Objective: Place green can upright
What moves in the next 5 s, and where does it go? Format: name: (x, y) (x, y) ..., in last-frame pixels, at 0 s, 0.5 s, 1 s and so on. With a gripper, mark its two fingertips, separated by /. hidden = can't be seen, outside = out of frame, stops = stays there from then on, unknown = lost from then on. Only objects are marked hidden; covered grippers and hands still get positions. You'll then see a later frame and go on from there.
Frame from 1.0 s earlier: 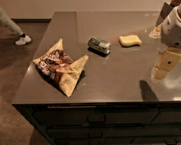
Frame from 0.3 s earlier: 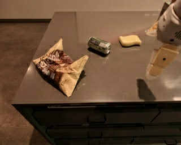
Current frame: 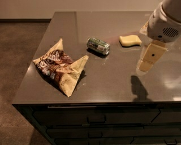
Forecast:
green can: (98, 46) (99, 46) (99, 46) (99, 46) (99, 46) (99, 46) (98, 46) (99, 46) (99, 44) (98, 39) (98, 35)
robot gripper: (140, 73)/(141, 31) (122, 66)/(127, 29) (105, 57)/(114, 29) (98, 54)/(107, 30) (92, 53)/(102, 32) (88, 54)/(99, 34) (84, 55)/(95, 37) (86, 52)/(94, 39) (88, 48)/(94, 38) (86, 41)/(92, 31) (84, 34)/(90, 26)

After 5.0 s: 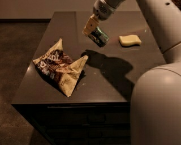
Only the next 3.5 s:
green can: (98, 35) (100, 34) (102, 33) (103, 36) (104, 39) (104, 41) (104, 44) (105, 44)
robot gripper: (84, 34)/(90, 26) (88, 31)/(93, 24) (92, 29)/(96, 22) (95, 31)/(98, 24) (97, 34)/(101, 26) (98, 36)/(103, 28) (99, 38)/(104, 30) (98, 42)/(109, 28)

